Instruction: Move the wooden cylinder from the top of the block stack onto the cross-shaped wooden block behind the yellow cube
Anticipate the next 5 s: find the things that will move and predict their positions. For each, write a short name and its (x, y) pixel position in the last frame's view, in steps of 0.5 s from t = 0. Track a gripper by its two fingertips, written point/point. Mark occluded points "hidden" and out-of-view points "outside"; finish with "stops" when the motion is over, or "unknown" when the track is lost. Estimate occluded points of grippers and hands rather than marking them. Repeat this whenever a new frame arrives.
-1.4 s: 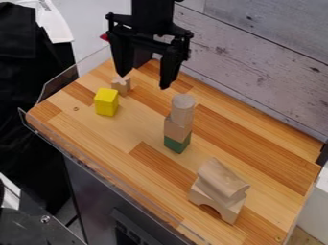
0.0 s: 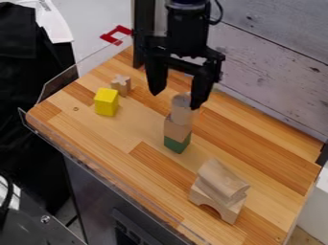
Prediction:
wooden cylinder: (182, 109) (181, 109) (176, 108) (157, 59) (122, 47) (108, 52) (112, 60) (116, 67) (118, 71) stops
black robot gripper: (155, 95)/(194, 109) (155, 104)/(191, 118) (158, 117)/(183, 127) (142, 72)/(167, 77) (109, 59)/(131, 63) (96, 64)/(116, 68) (99, 71)/(120, 75) (102, 78)/(123, 81) (102, 78)/(126, 82) (96, 69)/(128, 74) (95, 59)/(133, 68)

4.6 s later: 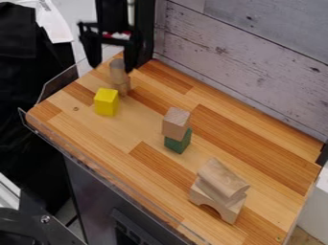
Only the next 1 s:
black robot gripper: (94, 68)/(128, 73) (95, 57)/(134, 67) (120, 74)/(159, 86)

